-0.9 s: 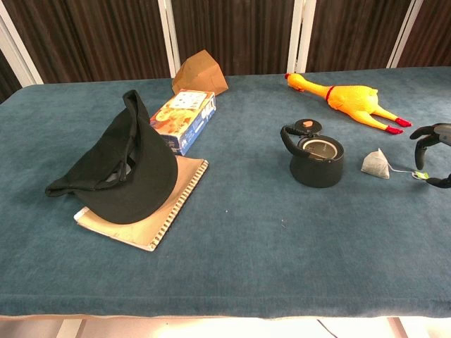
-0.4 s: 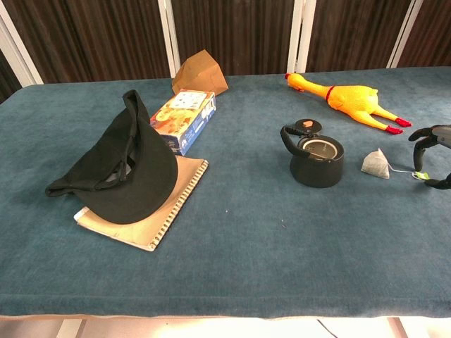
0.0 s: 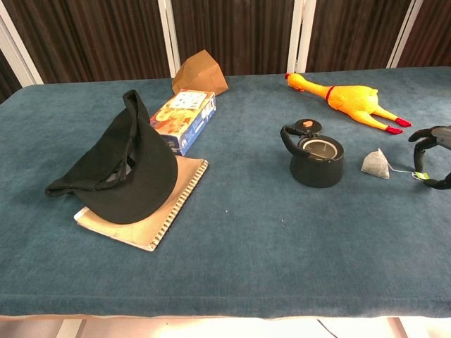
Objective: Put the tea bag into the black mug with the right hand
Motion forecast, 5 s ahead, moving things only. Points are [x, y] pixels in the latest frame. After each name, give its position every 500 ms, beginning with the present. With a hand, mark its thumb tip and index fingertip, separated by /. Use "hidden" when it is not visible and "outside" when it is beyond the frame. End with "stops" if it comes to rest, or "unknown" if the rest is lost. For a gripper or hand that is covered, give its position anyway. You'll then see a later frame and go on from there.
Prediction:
white tea bag with string and green tag: [376, 165] [376, 165] [376, 165] [376, 165] [374, 157] [348, 136] [321, 142] [316, 149] stops
right robot hand: [424, 181]/[419, 173] [424, 182]/[421, 173] [426, 157]/[423, 147] [424, 120]/[421, 109] [407, 74]/[404, 63] [374, 44]/[371, 32] [352, 60]/[349, 49] [367, 106]/[363, 94] [396, 147]/[391, 135] [403, 160]/[382, 133] [365, 145]/[345, 140]

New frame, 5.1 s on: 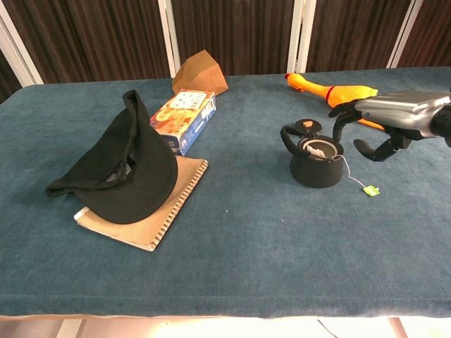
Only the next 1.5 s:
right robot hand: [355, 142]/[336, 142] [340, 149]/[323, 149] [340, 149]/[322, 147] [348, 138]/[327, 136]

